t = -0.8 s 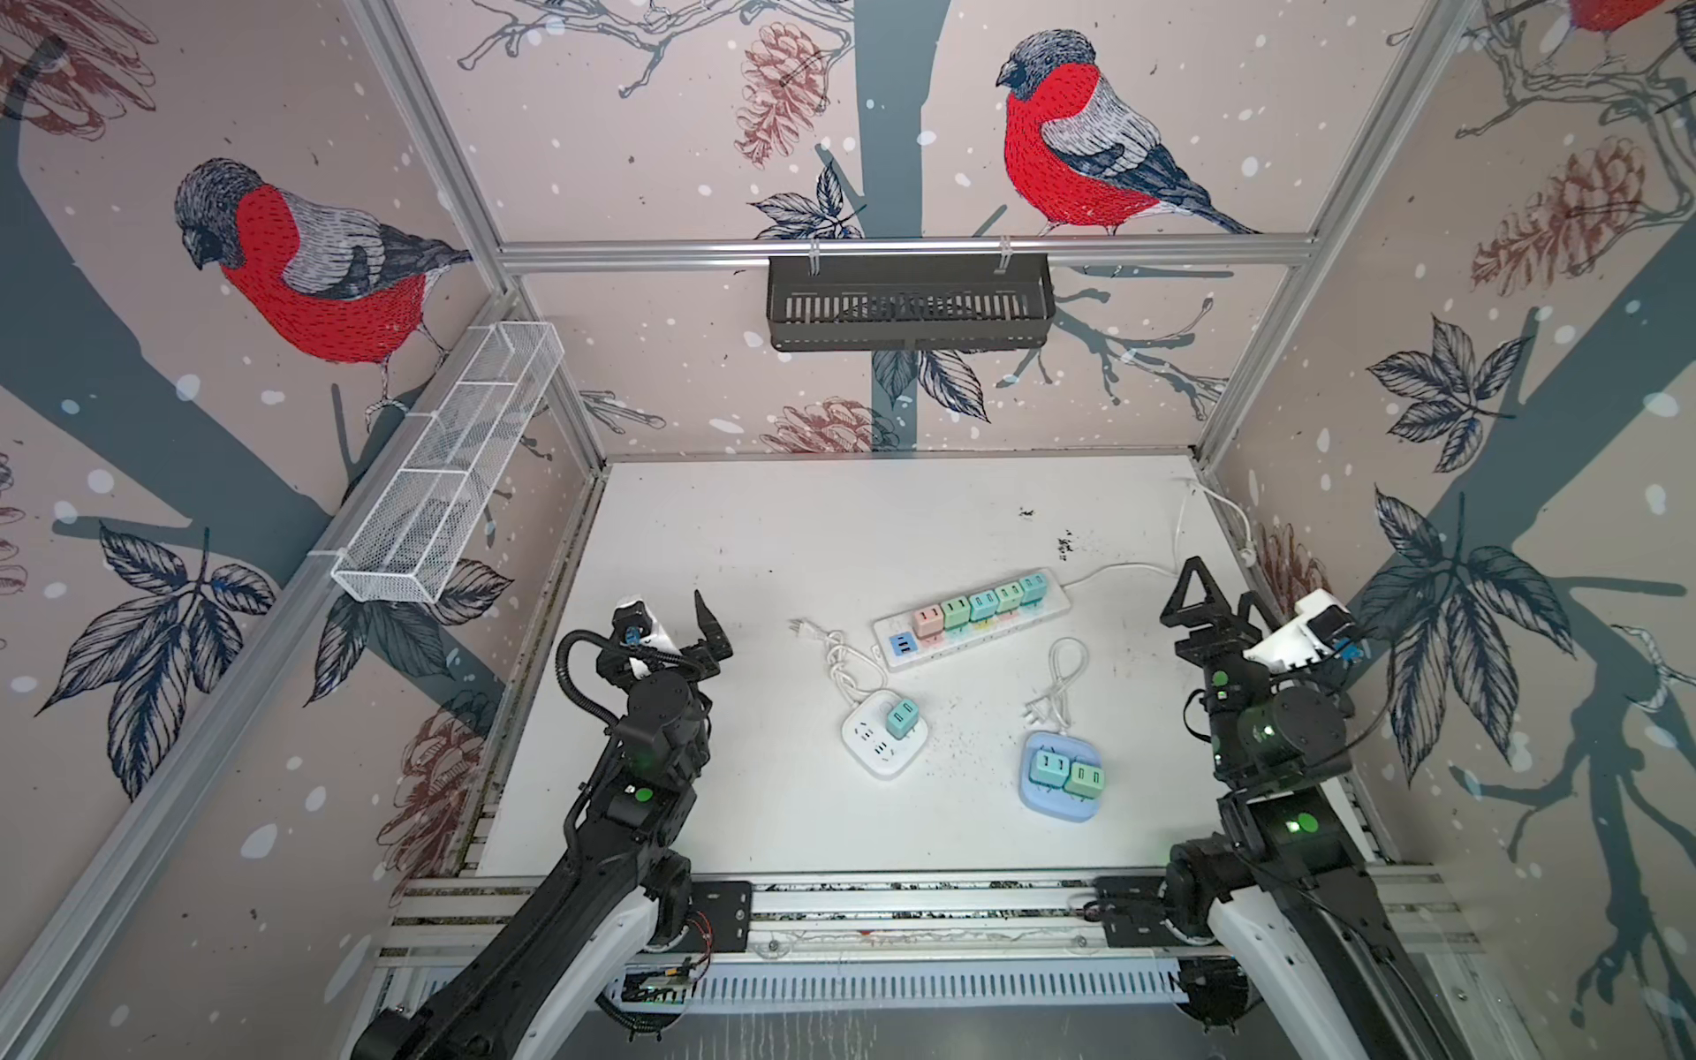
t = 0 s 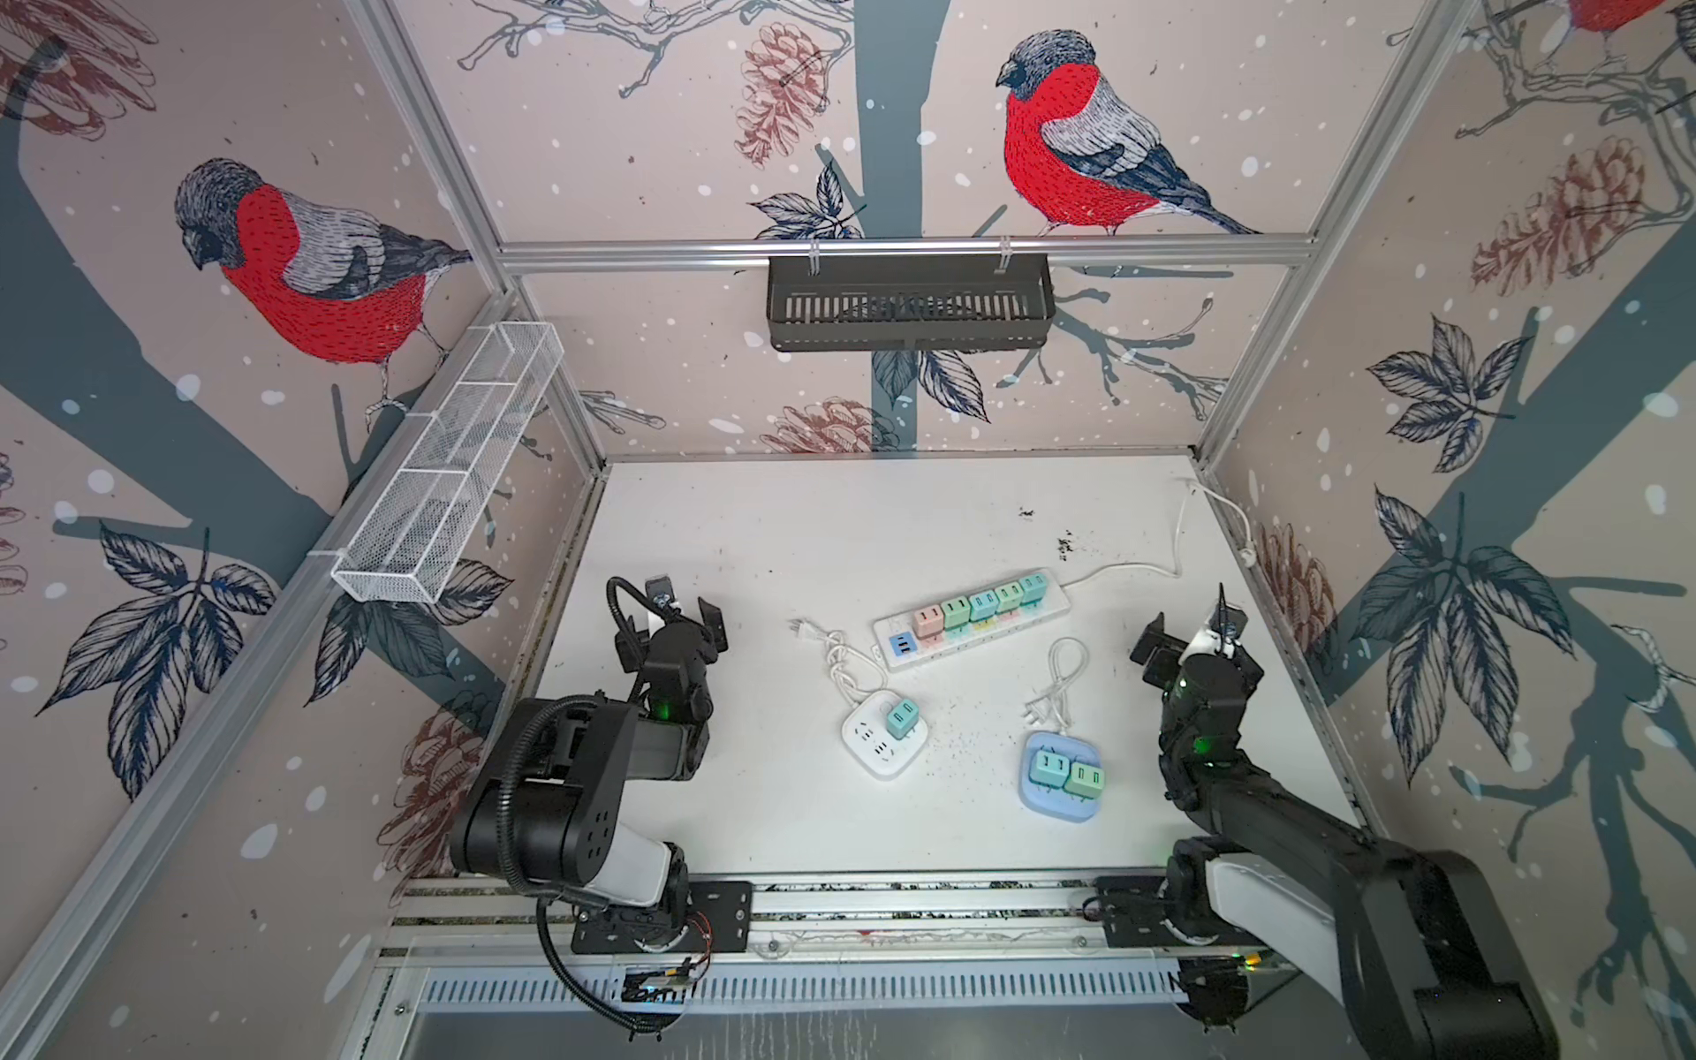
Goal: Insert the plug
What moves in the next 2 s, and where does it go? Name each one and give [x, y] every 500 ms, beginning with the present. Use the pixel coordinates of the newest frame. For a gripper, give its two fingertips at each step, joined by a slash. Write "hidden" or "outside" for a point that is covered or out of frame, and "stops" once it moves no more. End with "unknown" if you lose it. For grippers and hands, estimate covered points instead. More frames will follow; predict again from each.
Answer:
robot's right gripper: [1161, 616]/[1233, 645] [1122, 600]/[1192, 613] [1124, 585]/[1193, 598] stops

